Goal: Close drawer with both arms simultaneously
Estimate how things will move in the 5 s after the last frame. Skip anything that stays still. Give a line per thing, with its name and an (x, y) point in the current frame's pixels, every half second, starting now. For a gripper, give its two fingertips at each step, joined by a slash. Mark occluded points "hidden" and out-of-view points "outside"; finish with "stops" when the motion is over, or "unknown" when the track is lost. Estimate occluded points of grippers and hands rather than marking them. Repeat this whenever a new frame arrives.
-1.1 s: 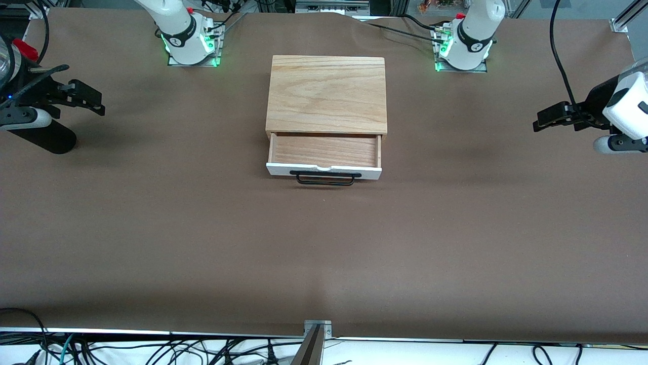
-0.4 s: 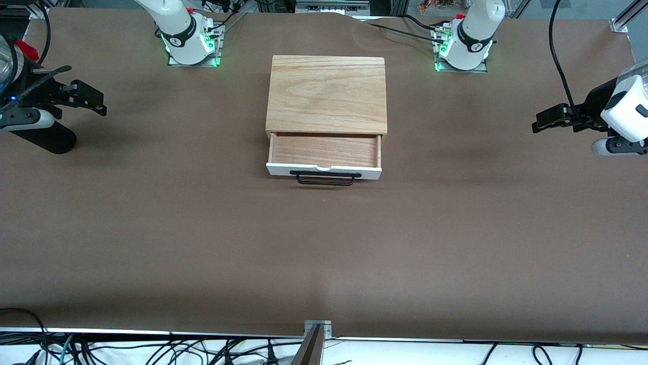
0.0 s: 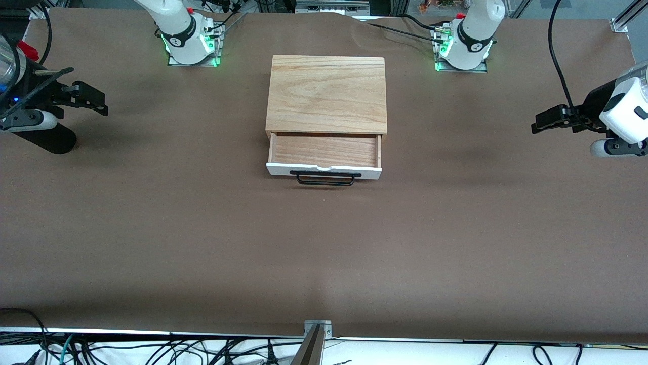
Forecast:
robot's left gripper: (533, 129)/(571, 128) (533, 129)/(570, 128) (533, 129)/(570, 128) (533, 129)/(570, 128) (533, 130)/(570, 128) (533, 130)/(570, 129) (533, 130)/(570, 129) (481, 148)/(514, 150) (406, 189)/(433, 192) (368, 192)/(392, 194) (351, 185)/(376, 188)
robot's right gripper: (65, 114)/(105, 112) (67, 115)/(107, 112) (71, 115)/(111, 112) (74, 115)/(113, 112) (78, 116)/(116, 112) (108, 129)/(140, 123) (171, 162)/(197, 156) (228, 181)/(251, 176) (263, 181)/(284, 179) (266, 176)/(287, 173) (267, 175)/(289, 173)

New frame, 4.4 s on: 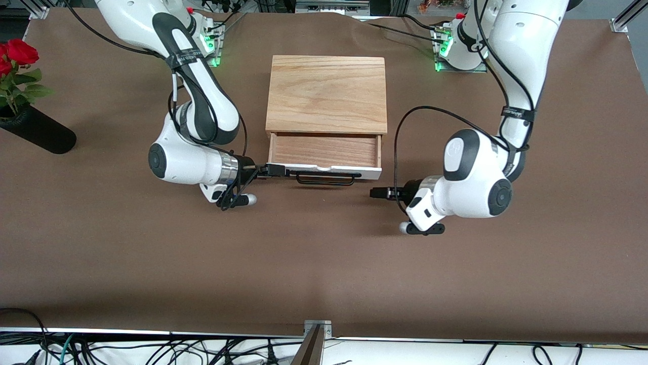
white-fronted wooden drawer: (325, 156) (325, 155) (326, 154) (326, 149) (327, 141) stops
robot's left gripper: (371, 193)/(395, 195) (353, 186)/(377, 189) (346, 173)/(370, 177) (346, 162)/(370, 166) (344, 146)/(368, 151) (346, 137)/(370, 143) (346, 137)/(370, 143) (363, 148)/(388, 155) (438, 178)/(468, 182) (498, 180)/(535, 181) (545, 145)/(589, 145)
robot's right gripper: (265, 177)/(287, 174) (267, 175)/(288, 173) (271, 174)/(292, 172) (273, 165)/(295, 163) (271, 150)/(292, 147) (269, 143)/(290, 141) (229, 162)/(252, 159) (126, 150)/(159, 144) (70, 128)/(112, 123) stops

